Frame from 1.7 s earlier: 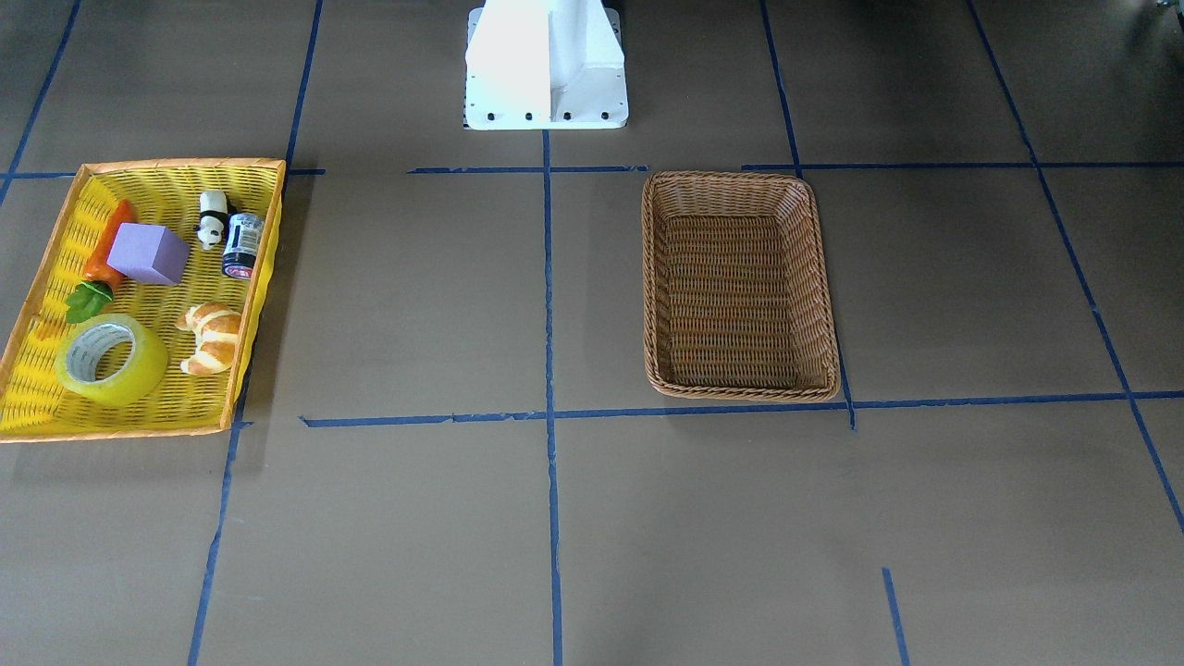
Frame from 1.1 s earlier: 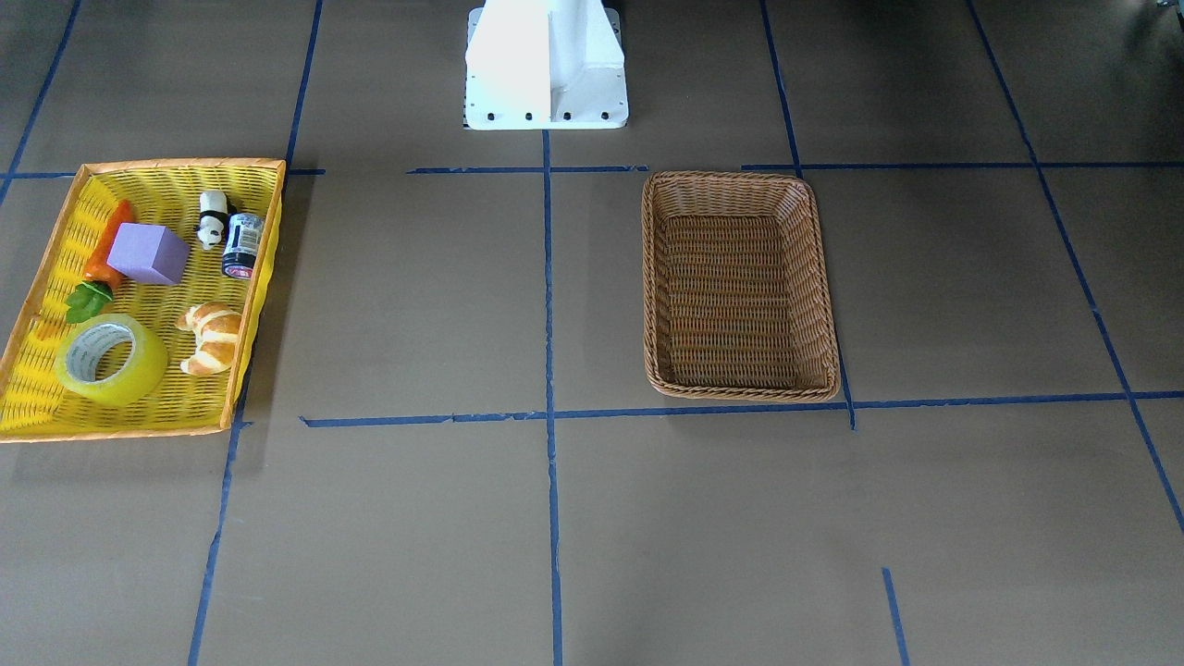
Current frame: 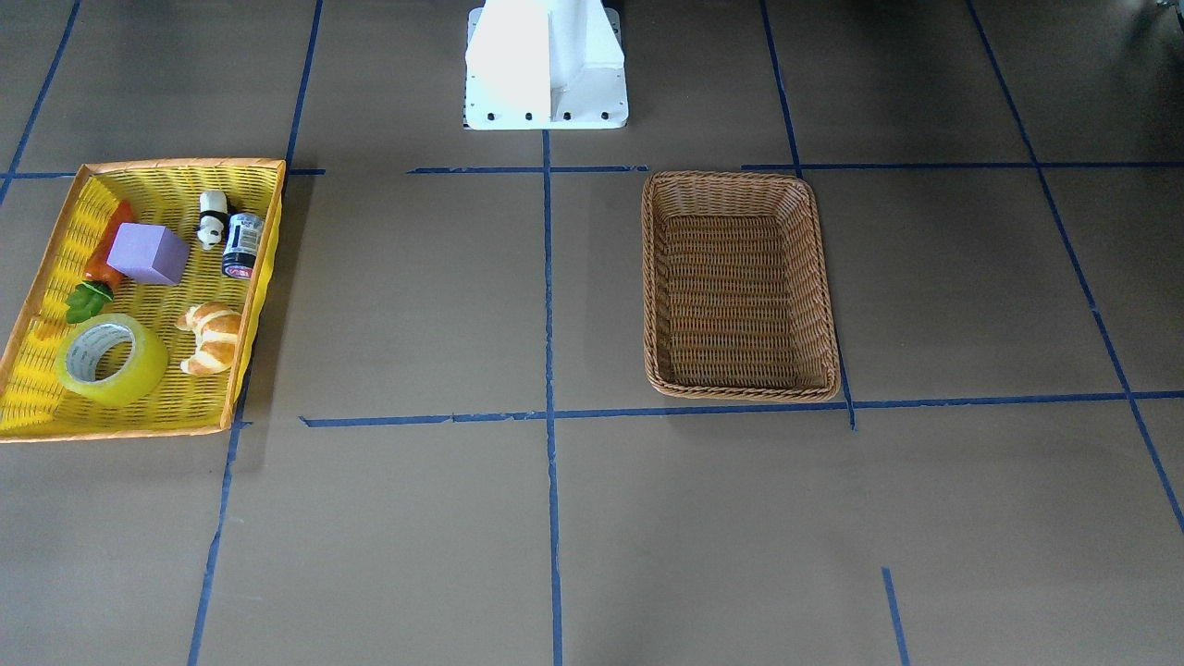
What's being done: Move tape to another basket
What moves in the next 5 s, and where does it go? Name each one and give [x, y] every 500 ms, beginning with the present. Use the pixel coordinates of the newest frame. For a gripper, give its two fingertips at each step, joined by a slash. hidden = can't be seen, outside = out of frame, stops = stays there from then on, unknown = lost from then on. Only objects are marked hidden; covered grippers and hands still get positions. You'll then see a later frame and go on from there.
yellow tape roll: [113, 361] [113, 361] [113, 361] [113, 361] [113, 361] [113, 361] [114, 359] [117, 360] [127, 369] [158, 358] [192, 335]
robot's left gripper: outside outside outside outside outside outside outside outside outside outside/[1144, 225] [1090, 258]/[1029, 237]
robot's right gripper: outside [43, 339]/outside [75, 363]/outside [95, 367]/[22, 403] [106, 364]/[36, 398] [106, 368]/[57, 392] [93, 376]/[79, 383] [88, 379]/[74, 386] [103, 383]/[89, 388] [142, 378]/[131, 381] [180, 353]/[171, 357]

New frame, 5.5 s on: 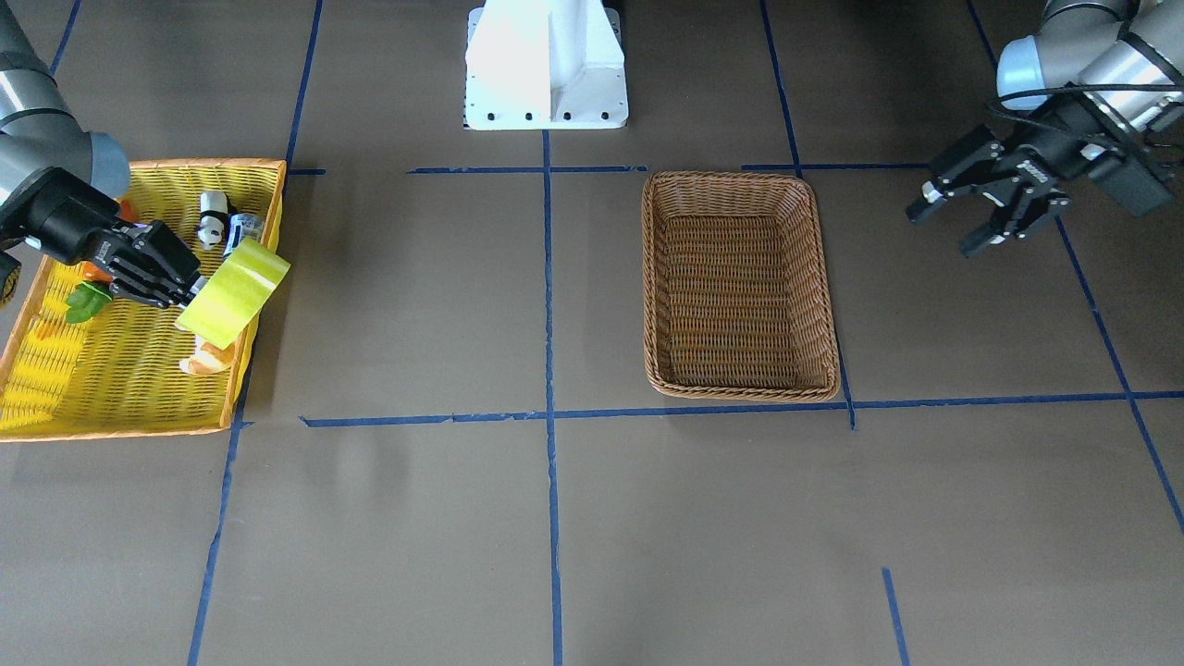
yellow tape roll: [233, 292] [257, 227] [283, 161] [338, 87] [378, 62] [416, 43] [454, 24] [468, 16] [474, 12] [479, 7] [483, 4]
robot's left gripper: [951, 250]/[903, 220] [796, 188]/[755, 146] [666, 118]/[636, 61] [581, 50]/outside [547, 19]/outside [526, 2]/outside outside outside outside outside outside
robot's right gripper: [233, 309]/[228, 315] [263, 250]/[260, 260] [290, 192]/[290, 203] [350, 120]/[351, 133] [435, 65]/[436, 78] [467, 46]/[468, 60] [479, 41]/[481, 54] [486, 35]/[488, 49] [489, 32]/[491, 46] stops

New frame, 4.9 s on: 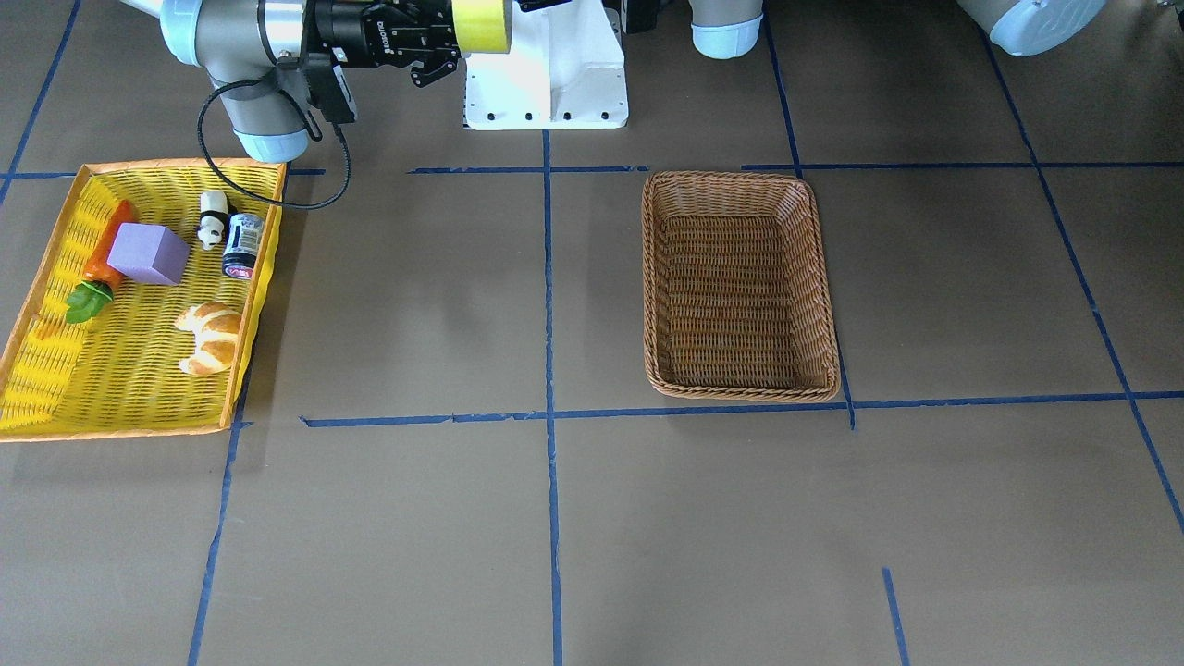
yellow tape roll: [483, 4] [485, 2] [486, 1] [486, 0] [507, 18] [530, 39] [556, 63] [615, 136] [674, 210] [712, 263] [733, 299]
robot's left gripper: outside outside outside outside outside outside [527, 47]/[522, 33] [569, 148]/[559, 139] [628, 221]/[615, 217] [691, 262]/[677, 261] [719, 289]/[705, 289]
robot's right gripper: [494, 27]/[496, 40] [497, 23]/[499, 37] [497, 10]/[502, 44] outside/[494, 60] outside/[477, 58] outside/[452, 63] [421, 58]/[396, 116] [346, 139]/[305, 179] [303, 217]/[244, 241] [211, 247]/[133, 266] [79, 233]/outside

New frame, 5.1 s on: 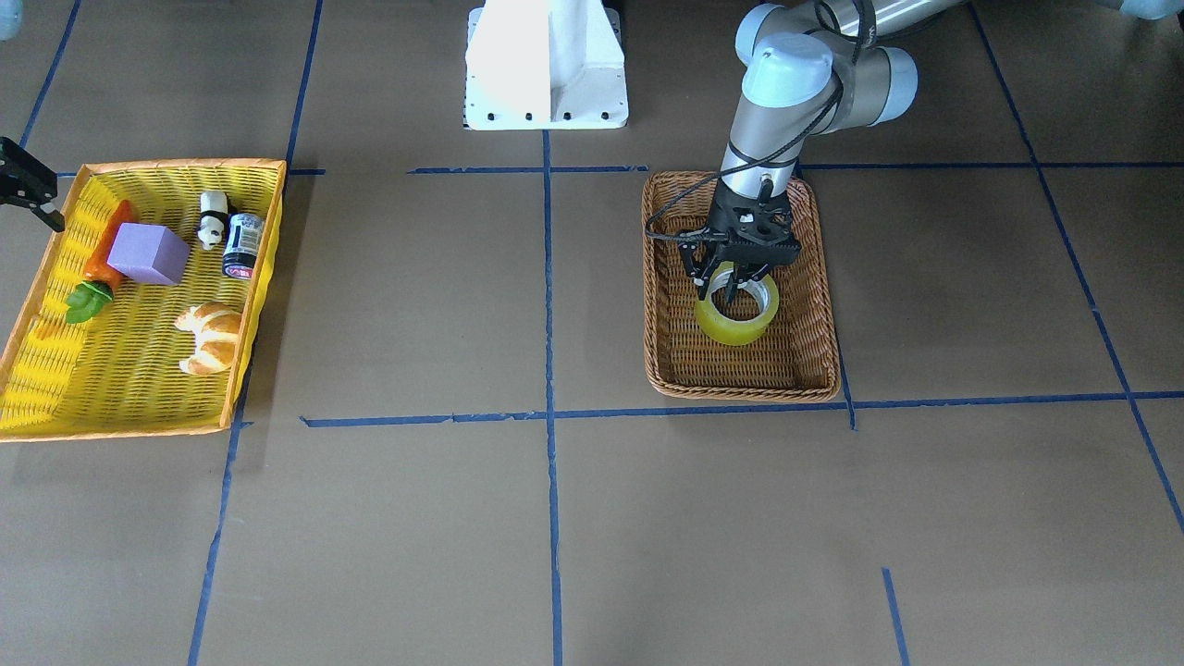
robot's left gripper: [722, 291]/[706, 290] [766, 284]/[708, 272] [900, 286]/[832, 262] [1134, 257]/[1058, 237] outside/[1171, 188] outside/[1176, 168] stops
robot's right gripper: [65, 230]/outside [7, 218]/outside outside outside stops

